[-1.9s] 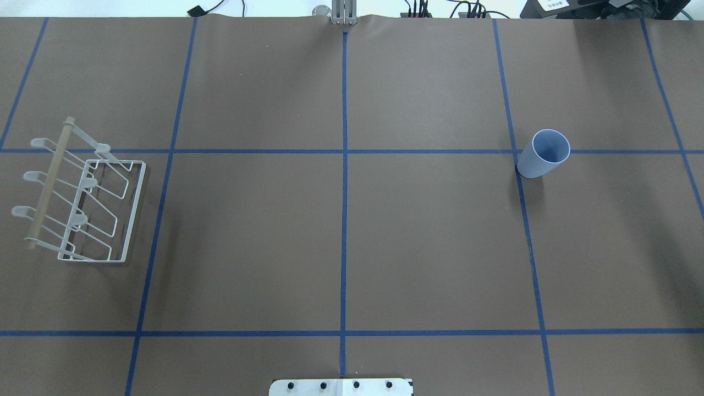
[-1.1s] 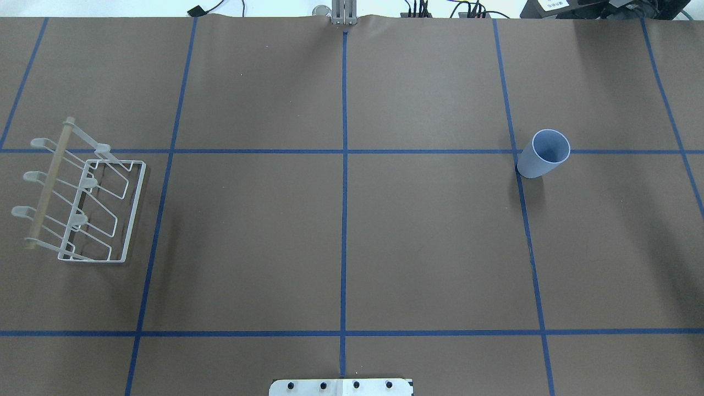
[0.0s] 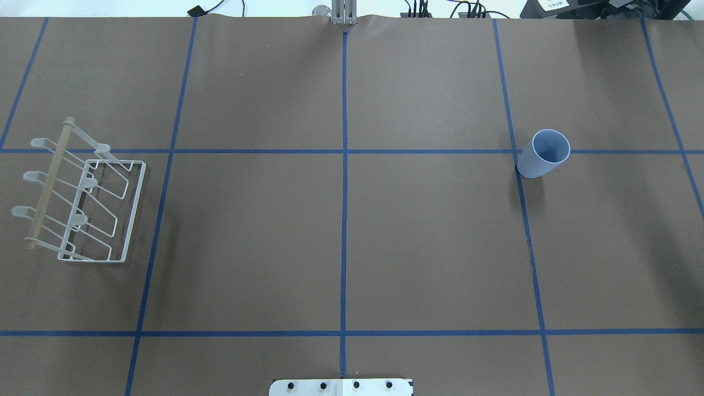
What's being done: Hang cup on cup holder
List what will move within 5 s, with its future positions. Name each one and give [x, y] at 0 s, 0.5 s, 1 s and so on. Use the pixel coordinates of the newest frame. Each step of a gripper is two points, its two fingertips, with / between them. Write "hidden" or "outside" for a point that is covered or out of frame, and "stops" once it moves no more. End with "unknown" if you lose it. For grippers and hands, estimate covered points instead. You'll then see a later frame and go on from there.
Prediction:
light blue cup: [543, 153] [543, 153] [543, 153] [543, 153] [543, 153] [543, 153] [543, 149] [517, 126] [462, 109] [403, 106] [367, 103]
robot's left gripper: outside outside outside outside outside outside outside outside [17, 105]/[56, 98] [145, 91]/[182, 66] [233, 105]/[260, 67]
robot's right gripper: outside [652, 157]/[692, 152] [581, 159]/[619, 156] [553, 146]/[590, 144] [549, 145]/[584, 143] [553, 154]/[573, 153] [563, 145]/[565, 145] [553, 119]/[555, 120] [484, 116]/[486, 117] [425, 121]/[427, 123] [392, 113]/[394, 115]

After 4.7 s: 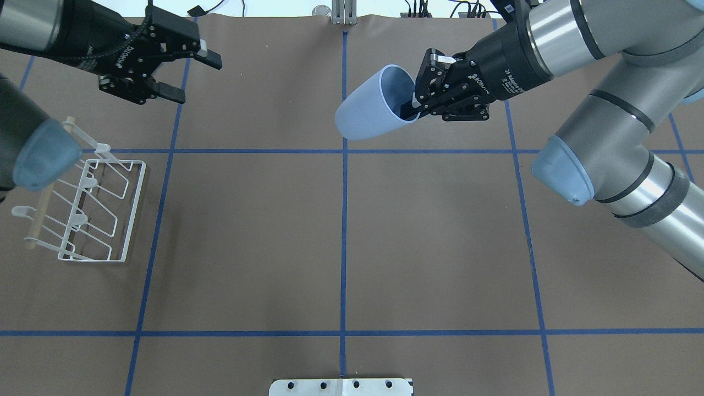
light blue cup: [377, 103] [359, 102] [340, 101] [323, 101] [314, 103] [306, 112] [308, 118] [311, 120] [314, 123] stops
robot's left gripper: [185, 96]/[219, 65] [257, 107]/[277, 64] [262, 85]/[261, 27] [263, 96]/[254, 35] [284, 115]/[275, 57] [290, 117]/[281, 55] [286, 130]/[273, 69] [290, 137]/[277, 76] [293, 143]/[280, 82] [295, 145]/[283, 86] [299, 142]/[290, 95]
robot's right gripper: [405, 117]/[407, 118] [380, 114]/[381, 116] [345, 126]/[346, 129] [347, 122]/[347, 124] [337, 120]/[337, 123] [329, 141]/[329, 143] [332, 146]/[332, 148] [334, 147]/[334, 150] [336, 150]/[337, 152] [338, 151]/[338, 154] [341, 145]/[341, 155]

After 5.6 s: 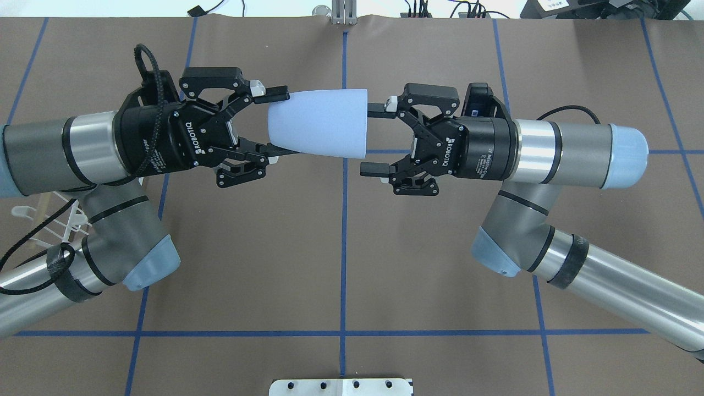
light blue cup: [319, 123] [244, 92] [168, 60] [93, 28] [82, 62] [75, 100] [81, 131] [95, 145] [103, 153] [107, 157] [108, 159]
robot's left gripper: [296, 141]/[287, 93] [273, 107]/[268, 70] [176, 45]/[185, 15] [60, 17]/outside [34, 66]/[66, 57] [27, 93]/[65, 87] [54, 115]/[93, 111] [65, 126]/[103, 124] [79, 136]/[116, 134] [84, 141]/[119, 139] [84, 145]/[119, 143]
robot's right gripper: [379, 105]/[375, 161] [447, 96]/[444, 140] [512, 109]/[516, 132] [578, 128]/[595, 133] [628, 121]/[657, 113] [647, 112]/[678, 104] stops

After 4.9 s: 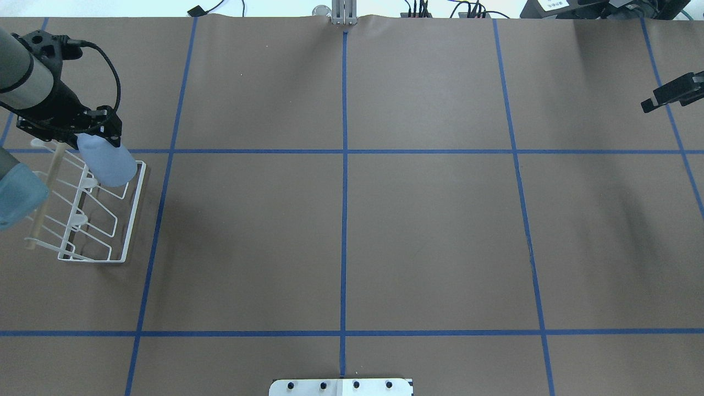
robot's left gripper: [84, 144]/[119, 142] [76, 145]/[123, 142] [31, 134]/[78, 135] outside outside outside outside outside outside outside outside
robot's right gripper: [647, 109]/[682, 103] [646, 108]/[680, 101] [651, 99]/[688, 93] [701, 88]/outside outside outside outside outside outside outside outside

